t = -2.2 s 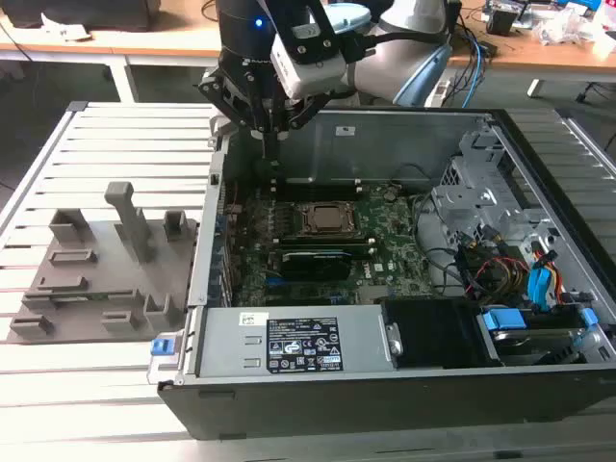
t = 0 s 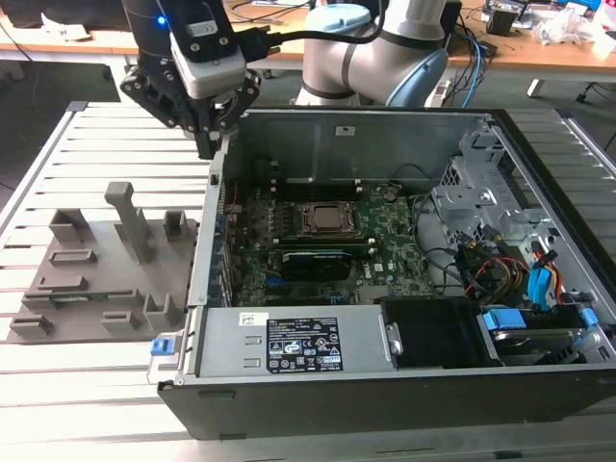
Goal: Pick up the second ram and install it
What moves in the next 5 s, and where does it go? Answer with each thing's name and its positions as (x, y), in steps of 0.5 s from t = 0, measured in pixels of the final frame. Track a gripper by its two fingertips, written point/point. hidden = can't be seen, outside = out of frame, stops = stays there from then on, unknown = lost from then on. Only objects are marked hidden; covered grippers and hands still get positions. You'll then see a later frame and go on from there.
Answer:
gripper: (206, 169)/(206, 169) (194, 170)/(194, 170) (184, 170)/(184, 170) (177, 170)/(176, 170) (167, 171)/(166, 171) (153, 171)/(153, 171) (135, 172)/(134, 172) (117, 173)/(117, 173) (103, 173)/(103, 173) (90, 174)/(89, 174) (82, 174)/(81, 174)

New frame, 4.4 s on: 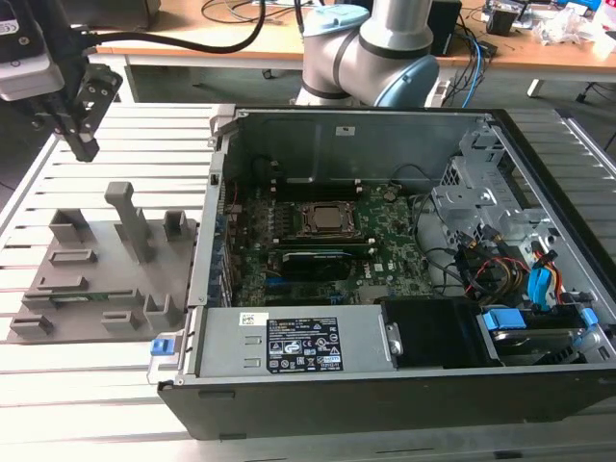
gripper: (91, 173)/(91, 173) (83, 174)/(83, 174) (73, 174)/(73, 174) (62, 175)/(62, 175) (54, 176)/(54, 176) (52, 182)/(52, 181) stops

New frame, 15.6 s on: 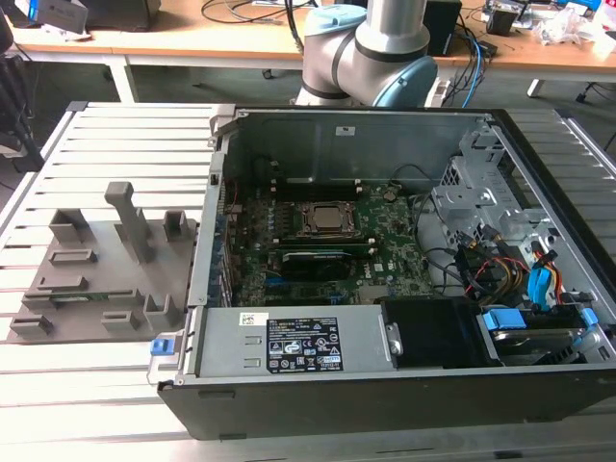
gripper: (38, 185)/(38, 186) (39, 186)/(39, 186) (41, 186)/(40, 186) (41, 185)/(40, 187) (44, 179)/(37, 193) (45, 182)/(38, 195) (48, 185)/(40, 199) (50, 189)/(42, 202) (52, 193)/(45, 206) (54, 196)/(47, 209) (56, 199)/(49, 212)

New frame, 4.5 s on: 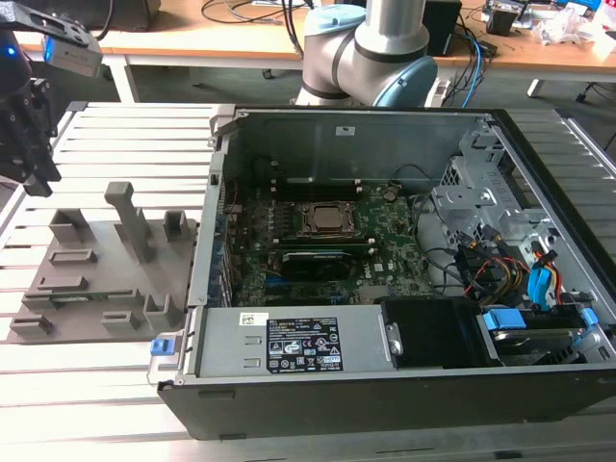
gripper: (54, 196)/(47, 209) (56, 199)/(49, 212) (59, 203)/(52, 216) (59, 211)/(53, 225) (63, 219)/(56, 233) (64, 221)/(58, 234) (65, 223)/(59, 236) (66, 225)/(60, 238) (68, 227)/(61, 240) (69, 229)/(63, 242) (70, 231)/(64, 244)

